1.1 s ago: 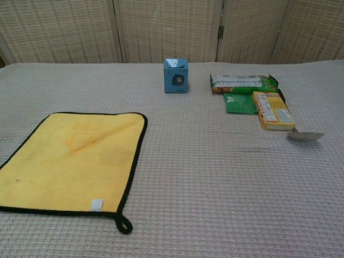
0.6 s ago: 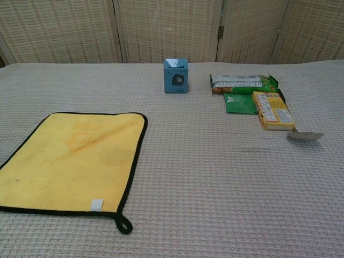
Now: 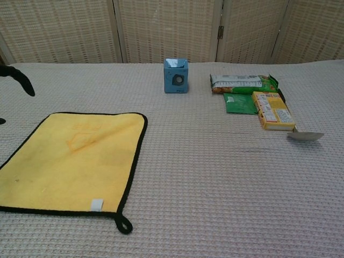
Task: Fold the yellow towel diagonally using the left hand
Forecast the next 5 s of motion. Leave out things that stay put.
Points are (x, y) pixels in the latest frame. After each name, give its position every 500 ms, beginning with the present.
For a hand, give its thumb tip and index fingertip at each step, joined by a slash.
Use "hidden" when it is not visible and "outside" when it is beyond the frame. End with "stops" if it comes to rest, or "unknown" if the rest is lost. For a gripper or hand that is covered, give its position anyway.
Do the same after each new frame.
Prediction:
left robot hand: (5, 121)/(33, 95) (57, 109)/(75, 96) (87, 105)/(102, 96) (106, 112)/(119, 104) (117, 114)/(128, 108) (125, 116)/(135, 110) (131, 118)/(140, 112) (134, 120)/(144, 114) (135, 122)/(143, 116) (133, 119)/(139, 114) (132, 112)/(135, 108)

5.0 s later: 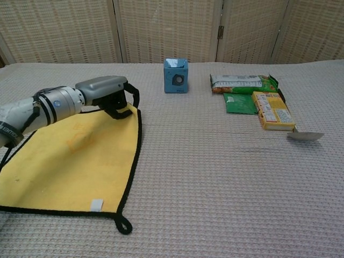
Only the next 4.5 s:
yellow towel with dark backing: (71, 161) (68, 163) (62, 167) (58, 171) (53, 172) (47, 172) (43, 174) stops
left robot hand: (132, 112)/(135, 108) (105, 110)/(110, 106) (68, 114)/(74, 109) (40, 134)/(47, 127) (20, 147)/(27, 138) (2, 165)/(7, 154) (0, 177)/(2, 166) outside outside outside

